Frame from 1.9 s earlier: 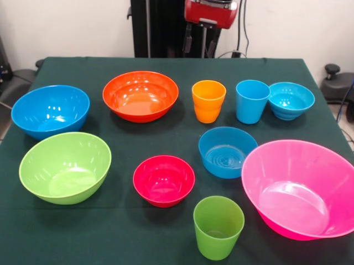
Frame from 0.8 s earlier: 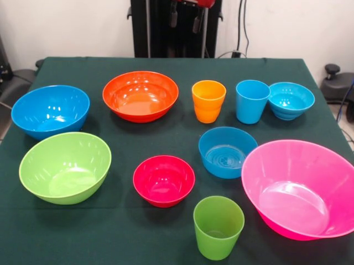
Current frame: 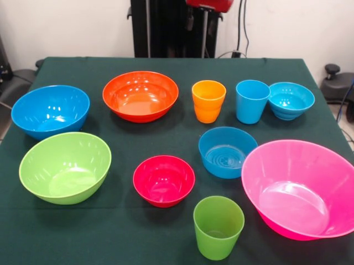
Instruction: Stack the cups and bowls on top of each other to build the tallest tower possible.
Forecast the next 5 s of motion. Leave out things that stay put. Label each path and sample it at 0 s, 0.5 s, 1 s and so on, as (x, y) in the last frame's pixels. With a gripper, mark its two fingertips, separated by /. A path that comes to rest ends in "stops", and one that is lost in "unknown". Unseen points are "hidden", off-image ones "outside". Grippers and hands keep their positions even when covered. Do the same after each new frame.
gripper: (210, 35)/(193, 31) (215, 50)/(199, 46) (211, 57)/(195, 52) (208, 62)/(192, 57) (205, 58)/(189, 53) (206, 57)/(190, 51) (207, 56)/(192, 50) (201, 48)/(185, 43) (199, 44)/(184, 39) (199, 51)/(183, 45) (200, 69)/(184, 63)

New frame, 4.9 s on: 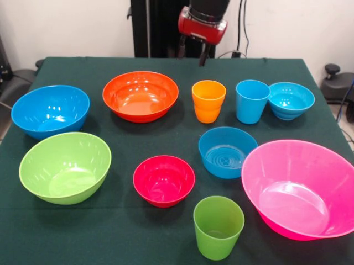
gripper: (199, 66)/(183, 60) (204, 82)/(188, 76) (206, 85)/(190, 80) (208, 84)/(192, 79) (213, 59)/(196, 53) (212, 44)/(195, 39) (210, 41)/(194, 35) (207, 43)/(191, 38) (202, 44)/(187, 38) (201, 42)/(186, 36) (203, 45)/(188, 40)

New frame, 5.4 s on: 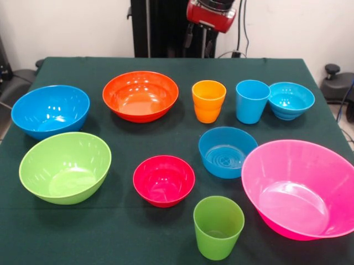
gripper: (206, 54)/(190, 48) (207, 67)/(190, 61) (202, 75)/(185, 68) (202, 77)/(185, 71) (201, 86)/(183, 79) (200, 100)/(182, 93) (201, 102)/(182, 95) (208, 98)/(190, 91) (208, 84)/(189, 77) (202, 75)/(184, 68) (203, 74)/(186, 67)

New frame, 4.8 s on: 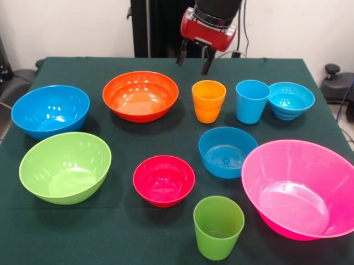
orange cup: (209, 101) (209, 101) (209, 101) (208, 101) (207, 101) (200, 101) (200, 100) (200, 100) (198, 101) (194, 100) (191, 100)
gripper: (202, 74)/(184, 67) (204, 74)/(186, 67) (204, 75)/(186, 68) (199, 89)/(182, 82) (195, 100)/(179, 94) (197, 99)/(181, 93) (200, 98)/(185, 92) (200, 98)/(184, 92) (199, 98)/(183, 92) (182, 98)/(166, 91) (178, 97)/(162, 90)

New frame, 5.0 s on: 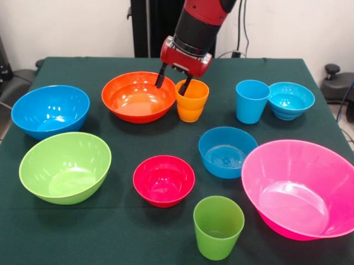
orange cup: (191, 100) (191, 100) (187, 102) (186, 102) (185, 102) (188, 96) (197, 56) (197, 35) (186, 35) (174, 38) (164, 46)
gripper: (178, 97)/(162, 90) (179, 97)/(162, 90) (172, 94)/(171, 93) (171, 93)/(171, 93) (171, 93)/(171, 93) (176, 84)/(176, 84) (185, 43)/(185, 43) (183, 22)/(183, 22) (174, 22)/(174, 22) (161, 25)/(161, 25) (151, 34)/(151, 34)

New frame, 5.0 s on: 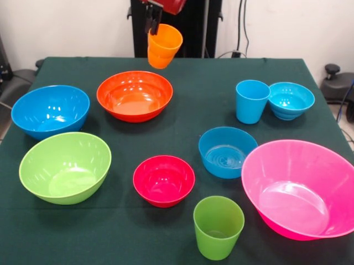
orange cup: (164, 46) (157, 53) (154, 57) (142, 62) (140, 61) (149, 55) (170, 33) (175, 42) (165, 64) (163, 80) (166, 86)
orange bowl: (134, 97) (134, 97) (133, 94) (152, 87) (158, 82) (159, 96) stops
gripper: (151, 34)/(151, 34) (145, 41)/(145, 41) (140, 48)/(140, 48) (130, 52)/(130, 52) (128, 51)/(128, 51) (136, 45)/(136, 45) (155, 23)/(155, 23) (163, 28)/(163, 28) (150, 53)/(150, 53) (149, 67)/(149, 67) (154, 78)/(154, 78)

